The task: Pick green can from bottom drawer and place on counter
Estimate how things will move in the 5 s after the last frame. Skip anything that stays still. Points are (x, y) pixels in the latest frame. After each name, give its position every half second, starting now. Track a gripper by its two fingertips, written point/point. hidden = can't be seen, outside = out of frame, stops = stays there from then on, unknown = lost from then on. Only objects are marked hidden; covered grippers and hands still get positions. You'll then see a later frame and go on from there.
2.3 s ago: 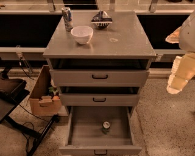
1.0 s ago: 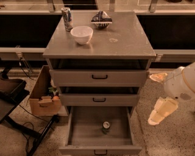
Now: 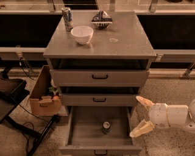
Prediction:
robot gripper: (130, 135)/(136, 97) (121, 137)/(128, 103) (111, 138)/(120, 108) (104, 141)/(113, 114) (100, 146)/(109, 121) (97, 146)/(106, 122) (99, 143)/(108, 120) (101, 138)/(111, 115) (103, 133)/(112, 112) (103, 133)/(110, 115) (103, 132)/(109, 119)

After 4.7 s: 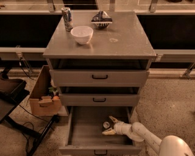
green can: (106, 128) (106, 128) (105, 129) (113, 128) (121, 125) (130, 114) (140, 90) (145, 89) (147, 74) (149, 52) (151, 31)
robot gripper: (102, 133)/(109, 116) (103, 132)/(108, 120) (103, 132)/(108, 123) (110, 131)/(115, 122) (119, 128)/(124, 118) (128, 118)/(134, 107) (137, 93)/(146, 84) (142, 91)/(150, 82) (144, 76)/(152, 67) (145, 54)/(153, 46) (146, 32)/(153, 24)

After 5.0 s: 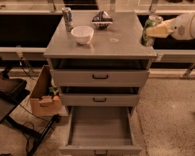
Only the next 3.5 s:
green can: (151, 31) (141, 23) (129, 25) (125, 31) stops
robot gripper: (146, 32)/(153, 24) (137, 23)/(143, 18) (126, 25)/(132, 20) (121, 30)/(127, 24) (120, 31)/(127, 25) (120, 31)/(127, 25) (119, 32)/(127, 24) (117, 34)/(127, 23)

